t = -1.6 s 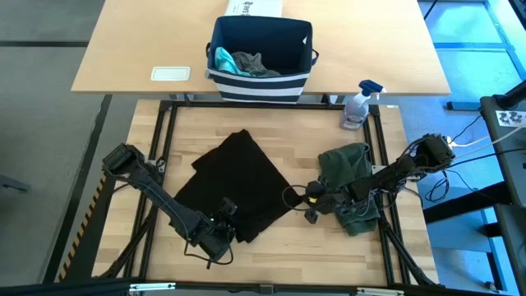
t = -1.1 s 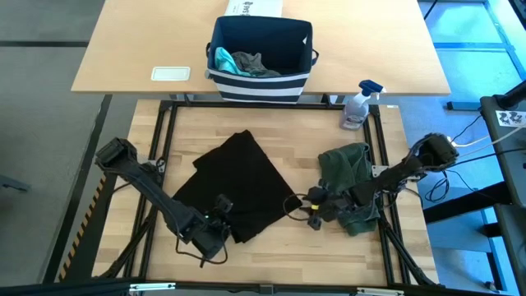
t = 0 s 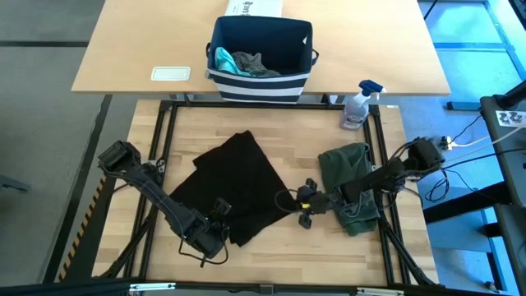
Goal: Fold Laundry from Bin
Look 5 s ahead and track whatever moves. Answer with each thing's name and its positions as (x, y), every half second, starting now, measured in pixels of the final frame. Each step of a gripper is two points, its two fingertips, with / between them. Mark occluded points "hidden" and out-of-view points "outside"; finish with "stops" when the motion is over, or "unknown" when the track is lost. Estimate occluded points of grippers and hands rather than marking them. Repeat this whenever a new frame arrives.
black t-shirt: (233, 190) (233, 191) (233, 191) (233, 192) (233, 192) (232, 193) (233, 197) (240, 200) (242, 201) (251, 205) (259, 208)
robot's left gripper: (224, 223)/(224, 223) (226, 215)/(224, 219) (219, 190)/(218, 194) (216, 175)/(216, 180) (219, 173)/(219, 178) (217, 185)/(216, 190) (210, 203)/(209, 207) (215, 209)/(214, 214) (212, 185)/(212, 190) (209, 196)/(209, 201) (224, 205)/(224, 210)
robot's right gripper: (289, 206)/(289, 205) (289, 211)/(289, 211) (286, 214)/(286, 214) (287, 221)/(287, 221) (292, 217)/(292, 217) (296, 206)/(296, 206) (299, 188)/(299, 188) (305, 178)/(305, 177) (282, 207)/(282, 207) (287, 208)/(287, 208) (300, 194)/(300, 194)

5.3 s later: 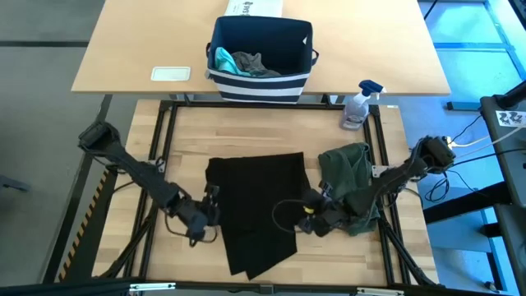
robot's right gripper: (298, 202)/(298, 202) (296, 205)/(296, 205) (296, 204)/(296, 204) (294, 204)/(295, 204) (288, 215)/(288, 215) (283, 236)/(283, 236) (286, 251)/(286, 243) (290, 258)/(288, 246) (288, 259)/(285, 248) (288, 252)/(288, 249) (288, 253)/(287, 253)

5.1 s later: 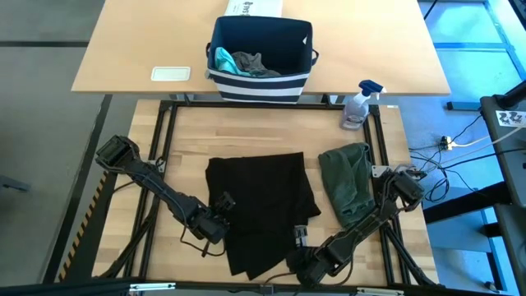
robot's left gripper: (227, 216)/(226, 216) (225, 214)/(225, 214) (219, 206)/(219, 206) (212, 203)/(212, 203) (209, 201)/(209, 201) (209, 204)/(204, 209) (227, 248)/(223, 253) (229, 261)/(225, 266) (233, 258)/(228, 262) stops
robot's right gripper: (288, 253)/(288, 253) (283, 258)/(283, 258) (275, 258)/(275, 258) (269, 262)/(269, 262) (265, 265)/(265, 265) (264, 261)/(264, 261) (263, 258)/(263, 258) (260, 252)/(260, 252) stops

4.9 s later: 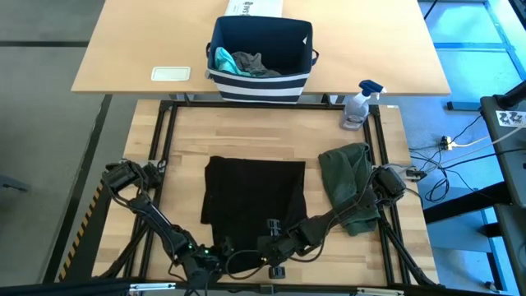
robot's left gripper: (236, 259)/(232, 263) (237, 258)/(233, 261) (232, 264)/(232, 264) (233, 262)/(233, 262) (220, 258)/(220, 258) (213, 259)/(213, 259) (206, 266)/(206, 266) (211, 265)/(209, 268) (224, 232)/(222, 235) (221, 221)/(221, 222) (222, 204)/(222, 205)
robot's right gripper: (259, 252)/(259, 252) (259, 252)/(259, 252) (259, 252)/(259, 252) (260, 253)/(260, 253) (261, 257)/(261, 257) (262, 271)/(260, 259) (263, 261)/(261, 246) (265, 258)/(263, 243) (271, 254)/(269, 240) stops

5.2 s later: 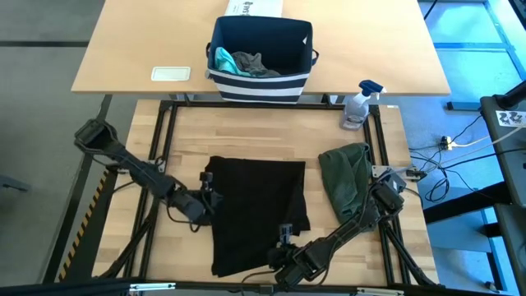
robot's left gripper: (224, 198)/(224, 199) (225, 191)/(225, 192) (221, 184)/(221, 184) (222, 179)/(222, 179) (230, 175)/(230, 175) (231, 169)/(231, 170) (231, 159)/(231, 160) (228, 159)/(229, 160) (221, 161)/(222, 162) (225, 155)/(225, 155) (220, 184)/(220, 185)
robot's right gripper: (271, 251)/(271, 238) (261, 255)/(261, 241) (266, 265)/(266, 250) (271, 269)/(270, 254) (271, 253)/(272, 238) (273, 219)/(277, 205) (289, 181)/(294, 172) (295, 173)/(302, 166) (304, 172)/(313, 166) (293, 174)/(300, 166) (292, 210)/(296, 197)

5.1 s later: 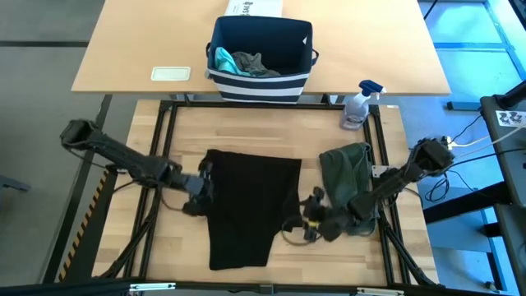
robot's left gripper: (217, 194)/(217, 195) (204, 211)/(203, 212) (205, 211)/(204, 213) (208, 204)/(203, 210) (210, 205)/(206, 210) (211, 206)/(208, 209) (210, 207)/(210, 207) (206, 210)/(206, 210) (206, 209)/(205, 210) (197, 216)/(194, 219) (200, 212)/(197, 215)
robot's right gripper: (291, 217)/(294, 204) (286, 228)/(288, 215) (290, 231)/(292, 217) (292, 233)/(293, 219) (292, 234)/(294, 221) (294, 227)/(294, 221) (292, 223)/(292, 223) (288, 226)/(288, 226) stops

